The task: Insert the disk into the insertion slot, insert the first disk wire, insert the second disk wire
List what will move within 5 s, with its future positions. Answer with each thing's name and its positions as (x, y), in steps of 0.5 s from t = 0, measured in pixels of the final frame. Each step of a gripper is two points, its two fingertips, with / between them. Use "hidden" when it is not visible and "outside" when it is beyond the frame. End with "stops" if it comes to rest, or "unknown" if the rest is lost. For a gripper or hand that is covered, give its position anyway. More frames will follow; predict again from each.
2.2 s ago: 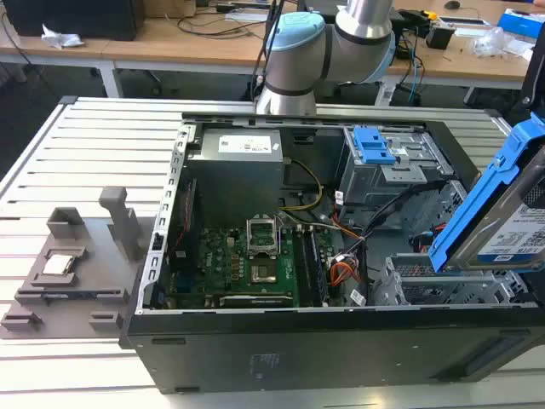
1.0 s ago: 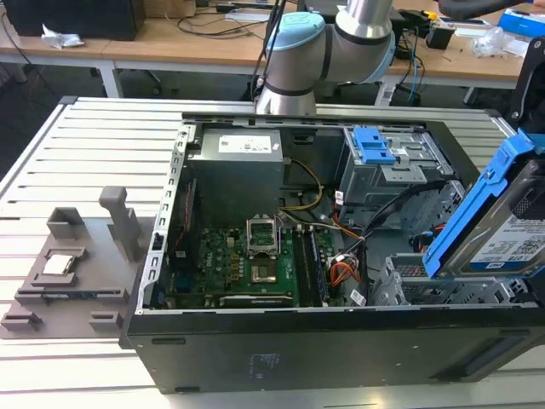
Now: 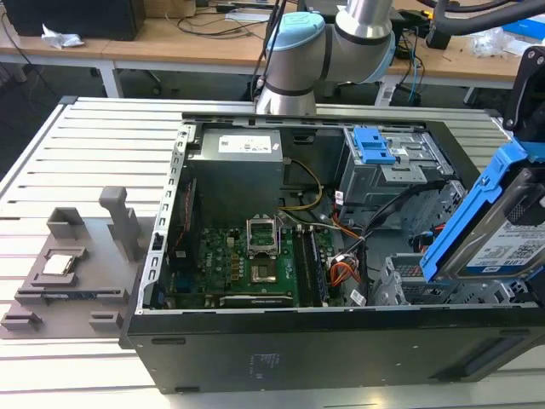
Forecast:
hard disk in blue caddy: (520, 216) (518, 219) (516, 222) (514, 224) (513, 226) (509, 225) (503, 222) (497, 220) (492, 218) (488, 219) (484, 219)
gripper: (505, 190)/(523, 214) (503, 193)/(521, 216) (501, 196)/(518, 220) (499, 198)/(516, 222) (498, 200)/(514, 224) (496, 203)/(512, 226) (493, 206)/(509, 230) (481, 199)/(496, 221) (473, 190)/(487, 211) (468, 191)/(481, 212) (465, 194)/(477, 215)

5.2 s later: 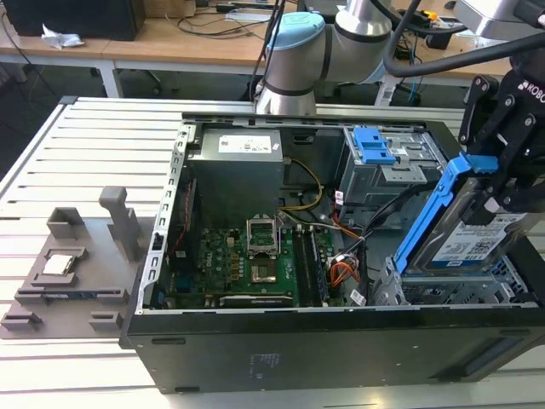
hard disk in blue caddy: (482, 219) (480, 221) (479, 223) (477, 225) (475, 228) (473, 231) (471, 234) (468, 237) (466, 240) (464, 242) (452, 256)
gripper: (464, 195)/(477, 216) (462, 197)/(475, 218) (460, 201)/(473, 221) (459, 203)/(471, 223) (458, 205)/(470, 225) (456, 207)/(468, 228) (455, 210)/(466, 230) (452, 213)/(464, 234) (450, 217)/(461, 237) stops

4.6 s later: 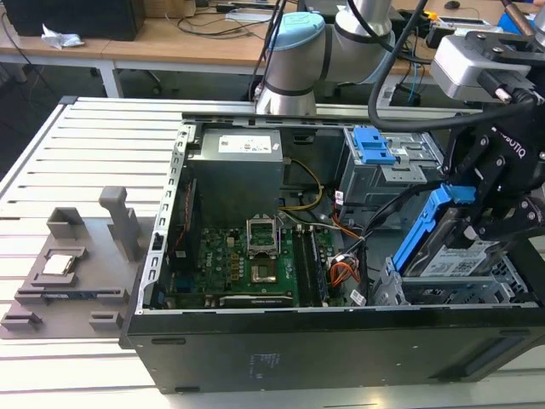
hard disk in blue caddy: (463, 243) (449, 260) (435, 277) (433, 280) stops
gripper: (449, 219)/(460, 239) (448, 217)/(461, 241) (448, 216)/(462, 242) (452, 225)/(456, 233) (454, 229)/(454, 229) (454, 229)/(454, 229) (455, 229)/(455, 229) (461, 229)/(461, 229) (475, 229)/(475, 229) (473, 236)/(473, 237) (471, 240)/(471, 240)

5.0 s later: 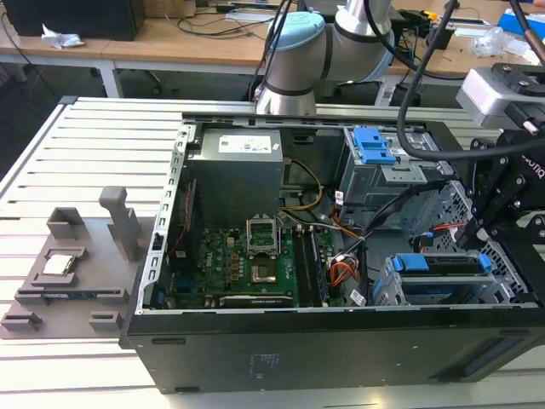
gripper: (471, 240)/(471, 240) (470, 244)/(471, 244) (476, 246)/(476, 246) (476, 246)/(477, 246) (476, 246)/(477, 246) (474, 241)/(479, 252) (470, 234)/(484, 258) (462, 217)/(475, 239) (459, 211)/(472, 232) (459, 211)/(472, 232) (464, 213)/(481, 234)

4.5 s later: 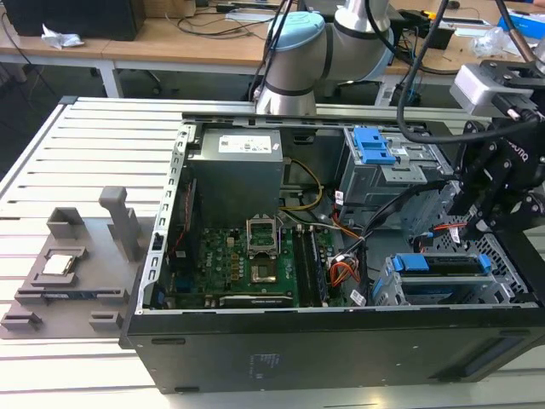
gripper: (459, 211)/(472, 232) (464, 213)/(481, 234) (474, 213)/(492, 234) (477, 215)/(495, 235) (477, 216)/(495, 236) (482, 222)/(490, 231) (484, 224)/(487, 228) (484, 224)/(488, 228) (485, 219)/(489, 223) (476, 225)/(480, 229) (478, 238)/(481, 243)

